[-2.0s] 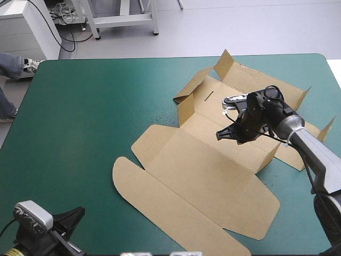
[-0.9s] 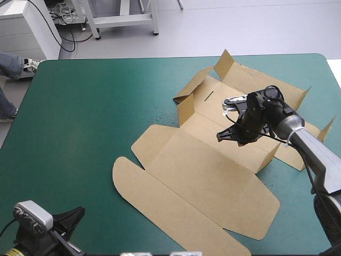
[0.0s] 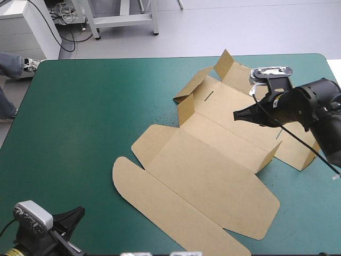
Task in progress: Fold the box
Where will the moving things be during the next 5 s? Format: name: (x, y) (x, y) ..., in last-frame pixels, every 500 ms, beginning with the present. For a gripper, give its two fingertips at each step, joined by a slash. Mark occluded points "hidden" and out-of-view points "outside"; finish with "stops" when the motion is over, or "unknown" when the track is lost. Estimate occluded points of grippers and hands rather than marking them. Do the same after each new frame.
brown cardboard box: (220, 155) (220, 155) (220, 155) (220, 155) (220, 155) (220, 155) (220, 155) (220, 155) (221, 152) (223, 147) (202, 152)
right gripper: (259, 124)/(262, 125) (272, 124)/(275, 125) (276, 129)/(285, 132) (269, 134)/(290, 142) (269, 154)/(287, 163) (265, 148)/(281, 158) (263, 152)/(275, 159) (266, 155)/(272, 159) (266, 145)/(269, 146) (262, 123)/(265, 123) (227, 115)/(229, 113)

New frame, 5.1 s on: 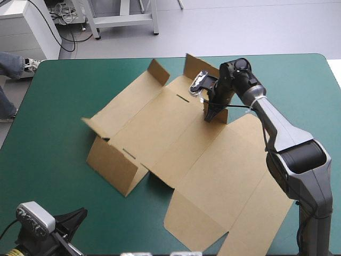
brown cardboard box: (193, 155) (179, 172) (178, 171) (178, 170) (180, 169) stops
left gripper: (83, 208)/(86, 211) (83, 208)/(86, 211) (83, 208)/(86, 211) (83, 208)/(86, 211) (83, 208)/(86, 211) (83, 208)/(86, 211) (83, 207)/(86, 211) (81, 207)/(88, 212) (75, 201)/(93, 213) (78, 187)/(97, 198) (84, 164)/(101, 173)
right gripper: (214, 114)/(216, 112) (189, 125)/(190, 122) (186, 125)/(187, 122) (185, 120)/(185, 118) (186, 91)/(190, 86) (198, 75)/(204, 68) (244, 134)/(251, 128) (262, 194)/(265, 190) (262, 197)/(264, 194) stops

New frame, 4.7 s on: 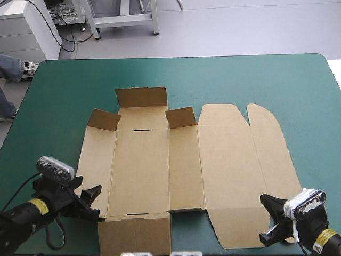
brown cardboard box: (182, 169) (182, 169) (182, 169) (182, 169) (182, 169) (182, 169) (183, 169) (179, 169) (177, 158) (182, 169) (189, 174)
left gripper: (82, 178)/(101, 187) (86, 154)/(101, 162) (69, 144)/(74, 160) (75, 161)/(80, 175) (80, 169)/(85, 180) (91, 173)/(95, 180) (100, 174)/(102, 177) (95, 171)/(97, 174) (97, 125)/(98, 127) (127, 100)/(128, 103) (156, 102)/(156, 104)

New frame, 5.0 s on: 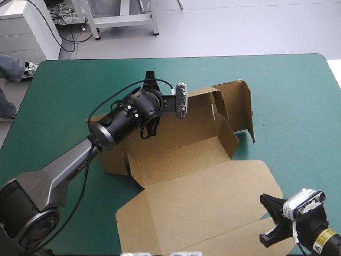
brown cardboard box: (189, 174) (188, 178) (183, 179) (180, 181) (178, 182) (178, 182) (178, 182) (178, 182) (178, 182) (176, 183) (175, 183)
left gripper: (156, 102)/(156, 104) (162, 108)/(163, 110) (163, 111)/(163, 113) (163, 113)/(163, 115) (163, 116)/(163, 118) stops
right gripper: (261, 197)/(263, 194) (261, 197)/(263, 194) (262, 196)/(265, 193) (260, 197)/(269, 191) (259, 197)/(276, 186) (269, 184)/(289, 174) (260, 125)/(286, 123) (253, 100)/(276, 98) (238, 103)/(259, 100) (241, 122)/(261, 119) (238, 137)/(249, 143)

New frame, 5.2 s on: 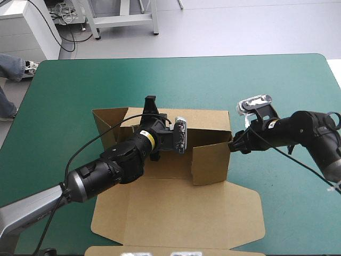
brown cardboard box: (174, 183) (174, 183) (174, 182) (174, 182) (175, 182) (176, 182) (179, 179) (185, 176) (201, 172) stops
left gripper: (163, 117)/(163, 119) (163, 117)/(163, 119) (163, 116)/(163, 118) (165, 119)/(165, 122) (167, 122)/(167, 125) (166, 124)/(169, 130) (156, 127)/(171, 137) (139, 127)/(163, 140) (106, 118)/(124, 129) (87, 162)/(95, 169) (73, 200)/(76, 203)
right gripper: (237, 143)/(245, 153) (220, 159)/(227, 170) (217, 152)/(222, 166) (217, 149)/(224, 158) (216, 146)/(226, 149) (216, 143)/(228, 142) (218, 136)/(226, 136) (223, 127)/(228, 127) (234, 110)/(238, 110) (235, 109)/(239, 109) (232, 114)/(237, 113)

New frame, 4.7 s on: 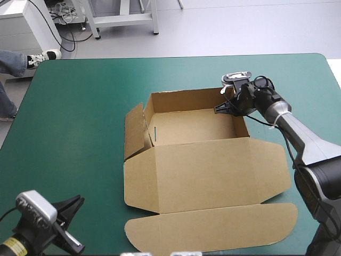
brown cardboard box: (204, 171) (202, 172) (201, 173) (201, 173) (201, 173) (201, 173) (203, 171) (212, 157) (218, 149) (221, 146) (221, 146)
left gripper: (80, 196)/(84, 199) (67, 203)/(71, 205) (67, 203)/(71, 205) (67, 203)/(71, 205) (69, 204)/(73, 206) (69, 204)/(73, 206) (69, 204)/(73, 206) (71, 205)/(76, 208) (72, 193)/(85, 199) (71, 172)/(96, 181) (77, 125)/(95, 130)
right gripper: (233, 114)/(237, 113) (231, 113)/(237, 113) (227, 103)/(241, 102) (236, 94)/(252, 92) (235, 112)/(251, 110) (235, 123)/(244, 122) (237, 124)/(241, 123) (251, 112)/(255, 112) (263, 106)/(267, 106) (270, 105)/(273, 104) (270, 105)/(273, 104)

